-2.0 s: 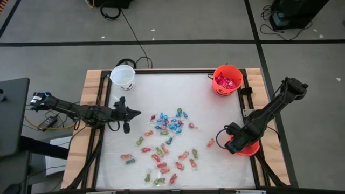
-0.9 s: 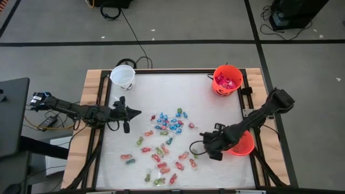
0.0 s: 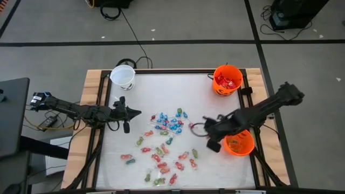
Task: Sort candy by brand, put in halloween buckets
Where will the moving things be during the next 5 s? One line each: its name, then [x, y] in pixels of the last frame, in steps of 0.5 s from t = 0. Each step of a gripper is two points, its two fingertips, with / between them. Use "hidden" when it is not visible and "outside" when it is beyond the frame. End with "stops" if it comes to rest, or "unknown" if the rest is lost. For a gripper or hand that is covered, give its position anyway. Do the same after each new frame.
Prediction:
robot's left gripper: [141, 112]/[141, 112] [141, 112]/[141, 112] [141, 112]/[141, 112] [141, 112]/[141, 112] [141, 117]/[141, 118] [141, 117]/[141, 118] [141, 117]/[141, 118] [141, 121]/[141, 121] [141, 125]/[141, 126] stops
robot's right gripper: [210, 137]/[210, 137] [239, 136]/[239, 136] [233, 141]/[237, 137] [200, 136]/[202, 129] [167, 137]/[167, 130] [166, 135]/[166, 130] [178, 127]/[178, 127] [221, 132]/[221, 132] [237, 141]/[237, 140] [226, 139]/[230, 135] [196, 134]/[199, 128]

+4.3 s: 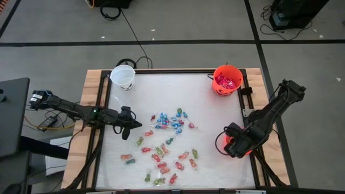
orange wrapped candy: [149, 133] [149, 133] [149, 133] [149, 133] [151, 132] [158, 131] [180, 135] hidden hidden hidden hidden
robot's left gripper: [142, 125]/[142, 126] [142, 124]/[142, 124] [138, 121]/[138, 122] [135, 126]/[135, 126] [136, 119]/[136, 119] [129, 109]/[129, 109] [136, 116]/[136, 116] [135, 115]/[135, 116] [133, 115]/[133, 115] [128, 113]/[128, 113] [127, 106]/[127, 106]
robot's right gripper: [234, 144]/[237, 141] [209, 135]/[212, 130] [175, 136]/[176, 131] [153, 135]/[153, 129] [150, 137]/[150, 133] [158, 132]/[158, 132] [196, 134]/[196, 134] [234, 138]/[234, 138] [236, 147]/[237, 146] [222, 140]/[226, 136] [191, 141]/[192, 134]

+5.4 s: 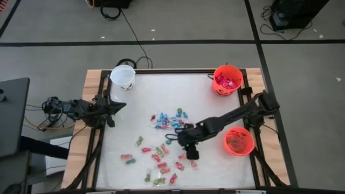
robot's right gripper: [183, 151]/[183, 144] [173, 140]/[172, 134] [173, 142]/[172, 138] [184, 134]/[184, 134] [236, 138]/[236, 138] [234, 144]/[235, 143] [214, 137]/[217, 132] [193, 151]/[196, 145] [195, 155]/[197, 151] [204, 143]/[205, 143] [235, 134]/[235, 134]

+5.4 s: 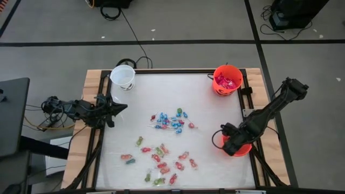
orange wrapped candy: [183, 156] [183, 156] [183, 156] hidden hidden hidden hidden hidden hidden [233, 145] [233, 145]
green wrapped candy: [140, 141] [140, 141] [140, 141] [140, 141] [140, 141] [140, 141] [140, 141] [140, 141] [140, 141] [157, 141] [172, 137]
robot's left gripper: [128, 106]/[128, 106] [128, 107]/[128, 108] [128, 113]/[128, 113] [128, 111]/[128, 111] [129, 110]/[129, 110] [138, 119]/[138, 119] [141, 126]/[141, 128] [140, 134]/[140, 138] [138, 141]/[138, 144] [156, 141]/[156, 141] [175, 134]/[175, 134]
robot's right gripper: [230, 144]/[232, 142] [216, 139]/[220, 134] [186, 156]/[188, 150] [182, 159]/[183, 154] [198, 143]/[198, 143] [228, 132]/[228, 131] [232, 142]/[233, 140] [223, 134]/[227, 130] [222, 131]/[226, 127] [204, 135]/[206, 130] [180, 132]/[182, 129]

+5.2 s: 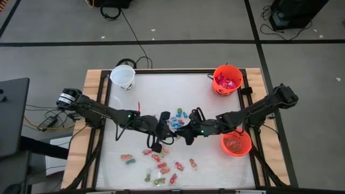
green wrapped candy: [177, 135] [177, 131] [204, 131] hidden hidden hidden hidden hidden [235, 145] stops
orange wrapped candy: [126, 157] [126, 157] [126, 157] [126, 157] [126, 157] [126, 157] [126, 157] hidden [157, 130] [161, 115] hidden
robot's left gripper: [177, 135]/[177, 135] [177, 130]/[177, 131] [162, 131]/[162, 136] [145, 130]/[145, 135] [137, 141]/[136, 145] [131, 151]/[129, 155] [129, 153]/[128, 158] [138, 150]/[138, 151] [161, 126]/[161, 127] [162, 111]/[162, 111] [161, 109]/[161, 110]
robot's right gripper: [175, 133]/[177, 130] [178, 130]/[178, 130] [203, 129]/[203, 129] [231, 139]/[231, 139] [235, 137]/[237, 136] [226, 131]/[231, 127] [224, 129]/[229, 125] [208, 136]/[211, 131] [187, 130]/[190, 126] [161, 124]/[163, 120] [159, 113]/[160, 112]

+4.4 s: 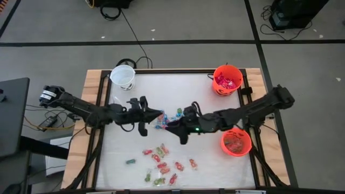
orange wrapped candy: [161, 115] hidden hidden hidden hidden hidden hidden hidden hidden [232, 142] [232, 142]
teal wrapped candy: [130, 161] [130, 161] [130, 161] [130, 161] [130, 161] [130, 161] [130, 161] [130, 161] hidden [151, 141] [158, 127]
robot's left gripper: [162, 112]/[162, 112] [161, 110]/[161, 110] [160, 110]/[160, 113] [146, 135]/[145, 140] [141, 147]/[140, 151] [137, 150]/[136, 155] [129, 159]/[129, 163] [131, 162]/[131, 164] [137, 155]/[137, 155] [152, 144]/[152, 144] [158, 125]/[158, 125]
robot's right gripper: [165, 127]/[167, 124] [158, 114]/[160, 112] [169, 114]/[169, 114] [219, 138]/[219, 138] [239, 146]/[239, 146] [228, 140]/[234, 135] [221, 130]/[226, 126] [220, 129]/[225, 125] [206, 132]/[210, 127] [189, 125]/[191, 120] [169, 120]/[171, 116]

